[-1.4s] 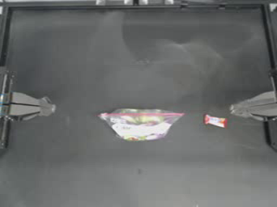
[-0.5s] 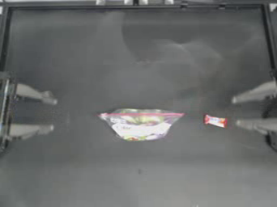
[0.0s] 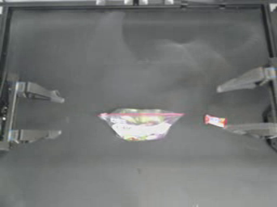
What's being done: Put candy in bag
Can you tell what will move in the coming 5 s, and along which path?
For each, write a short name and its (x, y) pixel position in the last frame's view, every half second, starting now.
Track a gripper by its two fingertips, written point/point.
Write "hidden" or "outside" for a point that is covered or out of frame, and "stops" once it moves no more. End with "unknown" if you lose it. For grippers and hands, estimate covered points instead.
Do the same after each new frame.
left gripper: (64, 101)/(61, 133) (63, 99)/(61, 129) (63, 96)/(62, 126) (62, 95)/(62, 123) (60, 95)/(60, 123) (59, 96)/(60, 124) (58, 96)/(59, 124) (58, 96)/(59, 124) (58, 96)/(58, 124) (55, 96)/(54, 124) (53, 96)/(52, 124)
right gripper: (217, 90)/(224, 127) (183, 90)/(188, 126) (150, 91)/(152, 125) (117, 93)/(118, 125) (106, 100)/(108, 128) (100, 103)/(103, 129) (102, 105)/(104, 127) (104, 107)/(106, 125) (104, 109)/(105, 123) (103, 112)/(104, 120) (103, 114)/(104, 118)

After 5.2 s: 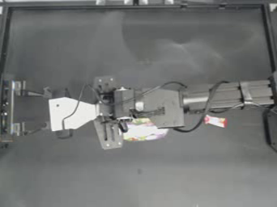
left gripper: (53, 96)/(52, 124) (54, 96)/(54, 124) (56, 96)/(55, 124) (60, 96)/(59, 124) (74, 97)/(74, 123) (88, 100)/(87, 126) (96, 105)/(96, 130) (100, 112)/(99, 125) (100, 117)/(100, 121) stops
right gripper: (103, 115)/(104, 118) (104, 115)/(104, 118) (105, 116)/(105, 118) (106, 115)/(107, 118) (110, 115)/(110, 118) stops

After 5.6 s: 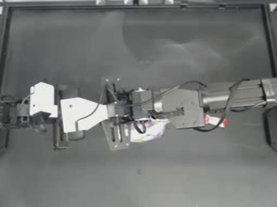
right gripper: (110, 116)/(111, 118) (111, 118)/(111, 120) (113, 120)/(113, 123) (117, 119)/(118, 122) (127, 118)/(128, 121) (140, 116)/(140, 119) (155, 115)/(155, 117) (167, 114)/(167, 116) (175, 113)/(175, 116) (181, 113)/(181, 115) (184, 113)/(184, 116)

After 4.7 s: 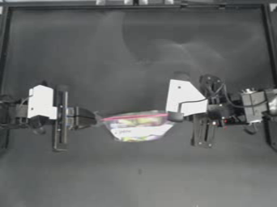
left gripper: (102, 118)/(102, 121) (105, 119)/(105, 122) (107, 121)/(107, 124) (113, 123)/(113, 125) (120, 124)/(120, 126) (123, 125)/(123, 127) (125, 125)/(125, 128) (126, 126)/(126, 129) stops
right gripper: (182, 113)/(182, 115) (185, 113)/(185, 116) (182, 116)/(182, 118) (179, 118)/(179, 120) (175, 120)/(175, 122) (174, 122)/(174, 124) (172, 122)/(172, 124) (171, 121)/(171, 125) (171, 118)/(171, 127) (171, 116)/(170, 129) (172, 112)/(170, 132)

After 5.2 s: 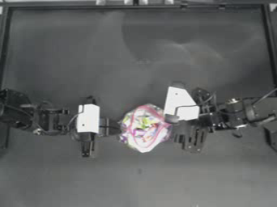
red and white wrapped candy: hidden (216, 121) (216, 121) (216, 121) (216, 121) (216, 121) (215, 121) (214, 121) (212, 114) (209, 105) (197, 104)
right gripper: (173, 110)/(170, 134) (186, 106)/(182, 131) (203, 107)/(198, 130) (210, 110)/(205, 131) (212, 110)/(206, 131) (213, 112)/(207, 129) (213, 114)/(209, 127) (213, 117)/(210, 125) (211, 110)/(209, 118) (209, 101)/(206, 109) (197, 99)/(195, 107)

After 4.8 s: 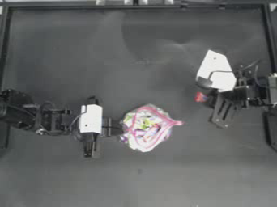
red and white wrapped candy: (207, 99) (181, 110) (156, 120) (146, 126) (145, 128) (145, 130) (146, 130) (148, 130) stops
left gripper: (129, 127)/(129, 130) (129, 127)/(129, 130) (129, 127)/(129, 130) (129, 127)/(129, 130) (129, 127)/(129, 130) (129, 127)/(129, 130) (130, 127)/(130, 130) (133, 125)/(133, 127) (133, 122)/(133, 124) (129, 120)/(129, 123) (124, 120)/(124, 123)
right gripper: (207, 95)/(205, 103) (182, 106)/(179, 114) (156, 116)/(154, 124) (145, 120)/(143, 131) (144, 119)/(141, 135) (143, 117)/(139, 137) (147, 109)/(143, 132) (158, 103)/(153, 126) (162, 101)/(157, 125) stops

